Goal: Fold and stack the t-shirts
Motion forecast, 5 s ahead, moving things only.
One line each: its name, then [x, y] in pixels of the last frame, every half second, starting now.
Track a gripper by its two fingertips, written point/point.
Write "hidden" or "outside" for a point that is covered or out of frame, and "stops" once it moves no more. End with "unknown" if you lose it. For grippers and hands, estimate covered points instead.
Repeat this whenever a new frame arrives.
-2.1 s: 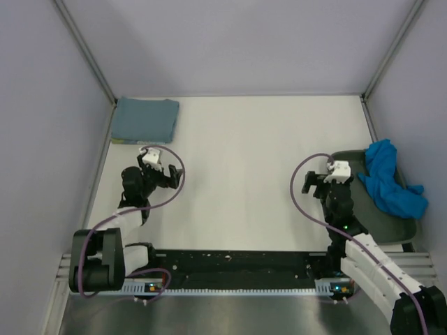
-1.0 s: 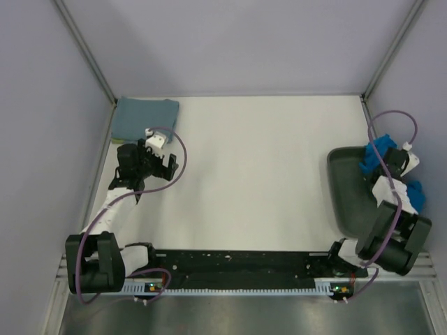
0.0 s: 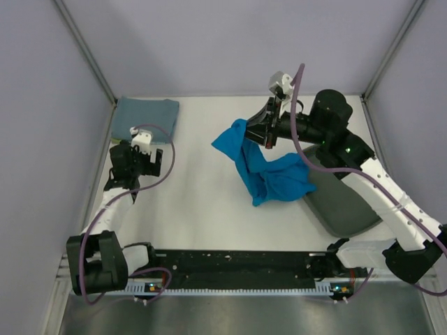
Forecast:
bright blue t-shirt: [265, 166] [266, 137] [259, 147] [247, 206] [254, 222] [269, 209] [254, 191] [248, 178] [248, 174] [239, 161] [188, 127]
dark green plastic bin: [334, 189] [325, 188] [325, 188] [330, 188] [346, 186] [372, 181] stops
robot's left gripper: [136, 156]/[159, 161] [137, 154]/[159, 160] [136, 155]/[159, 160] [133, 155]/[156, 160] [134, 156]/[157, 160] [136, 155]/[158, 160] [135, 150]/[158, 156] [187, 165]/[196, 184] [210, 211]/[209, 233] [194, 181]/[194, 181] [113, 66]/[113, 66]
robot's right gripper: [233, 130]/[233, 130] [246, 89]/[246, 89] [305, 27]/[306, 26] [232, 169]/[232, 169] [298, 180]/[298, 180] [306, 152]/[306, 152] [231, 99]/[233, 97] [261, 151]/[281, 142] [271, 202]/[286, 199] [276, 178]/[276, 178] [242, 106]/[242, 106]

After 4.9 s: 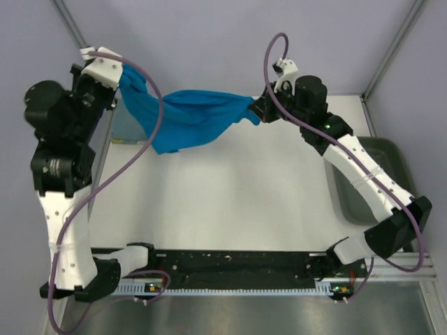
bright blue t-shirt: [185, 117] [202, 187] [227, 194] [227, 192] [230, 188] [252, 156] [258, 163] [254, 94] [252, 94] [250, 160] [249, 169]
robot's left gripper: [110, 66]/[110, 66] [241, 153]/[241, 153] [240, 178]/[238, 204] [180, 221]/[178, 245] [178, 217]/[178, 217] [168, 145]/[168, 145] [137, 119]/[137, 119] [158, 58]/[158, 58] [158, 97]/[158, 97] [161, 198]/[161, 198] [157, 205]/[157, 205]
robot's right gripper: [249, 106]/[249, 106] [268, 151]/[279, 155] [285, 162]/[301, 164] [282, 200]/[301, 201] [286, 202]/[287, 202] [314, 143]/[315, 143] [348, 135]/[348, 135] [317, 54]/[318, 54] [307, 115]/[308, 115] [279, 220]/[292, 222] [289, 230]/[304, 233]

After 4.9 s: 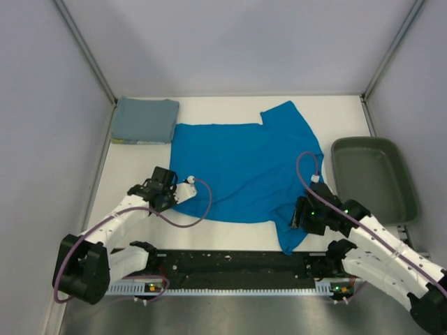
bright blue t-shirt: [249, 169] [249, 169] [249, 169] [249, 169] [249, 170] [249, 170] [247, 165] [247, 164] [248, 161] stops
robot's left gripper: [159, 204]/[159, 204] [153, 207]/[153, 207] [153, 206]/[153, 206] [161, 203]/[161, 203] [157, 208]/[157, 208] [157, 208]/[157, 208] [164, 211]/[164, 211] [163, 200]/[163, 200] [165, 184]/[165, 184] [166, 184]/[166, 184] [156, 171]/[162, 178]
robot's right gripper: [290, 226]/[304, 230] [283, 245]/[298, 247] [294, 245]/[294, 245] [322, 196]/[323, 196] [285, 243]/[303, 245] [287, 249]/[287, 249] [303, 206]/[303, 206] [321, 196]/[321, 196] [315, 173]/[315, 172] [315, 155]/[315, 155] [306, 158]/[309, 156]

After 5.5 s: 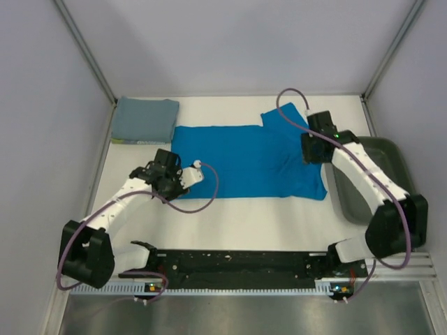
bright blue t-shirt: [249, 158] [249, 158] [248, 159] [243, 166] [240, 172] stops
robot's left gripper: [166, 183]/[171, 196] [172, 191]/[174, 196] [170, 193]/[170, 193] [157, 201]/[157, 201] [154, 200]/[157, 209] [243, 167]/[243, 169] [271, 175]/[273, 177] [273, 173]/[275, 177] [277, 173]/[277, 173] [266, 168]/[266, 168] [256, 162]/[259, 166]
robot's right gripper: [308, 161]/[322, 160] [316, 197]/[325, 200] [324, 195]/[324, 195] [324, 198]/[324, 198] [321, 203]/[331, 207] [308, 171]/[309, 171] [298, 184]/[298, 184] [300, 189]/[300, 189] [300, 189]/[300, 189] [302, 190]/[302, 190] [303, 191]/[303, 191]

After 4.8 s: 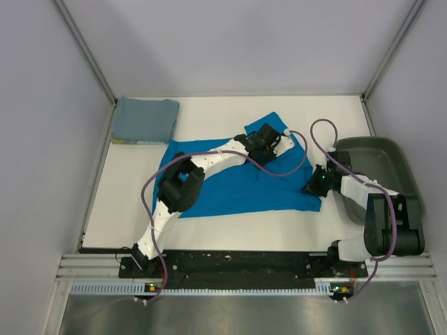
bright blue t-shirt: [239, 173] [241, 175] [242, 175] [240, 176] [236, 183] [233, 195] [234, 197] [234, 197] [234, 198] [232, 201] [232, 212]
robot's left gripper: [261, 162]/[261, 162] [250, 157]/[255, 165] [186, 188]/[189, 203] [169, 207]/[170, 210] [164, 219]/[164, 219] [152, 225]/[154, 236] [144, 155]/[153, 164] [150, 160]/[159, 166] [159, 163]/[159, 163] [156, 170]/[156, 170] [146, 195]/[146, 195]
robot's right gripper: [302, 191]/[303, 191] [306, 190]/[313, 193] [312, 192]/[329, 199] [314, 212]/[317, 214] [309, 215]/[309, 216] [309, 223]/[321, 229] [293, 138]/[307, 139] [272, 134]/[285, 133] [271, 139]/[272, 139] [283, 158]/[283, 158] [297, 211]/[297, 211]

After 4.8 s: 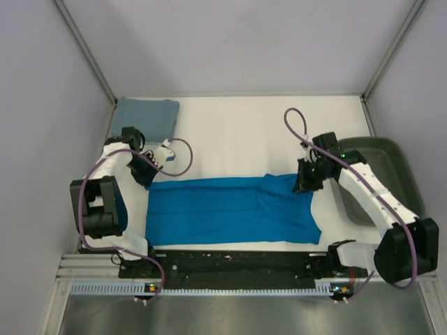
robot's left gripper: [150, 185]/[150, 185] [145, 194]/[145, 194] [144, 203]/[145, 204] [139, 187]/[141, 192] [159, 187]/[161, 190] [215, 188]/[214, 200] [267, 214]/[262, 229] [264, 224]/[264, 224] [257, 224]/[256, 226] [238, 178]/[238, 187] [163, 175]/[168, 182]
robot's right gripper: [293, 191]/[293, 192] [299, 214]/[299, 214] [302, 216]/[303, 217] [290, 204]/[292, 204] [257, 228]/[257, 228] [286, 190]/[288, 191] [299, 193]/[308, 197] [301, 192]/[301, 192] [298, 178]/[300, 179] [306, 179]/[319, 183] [311, 214]/[312, 215]

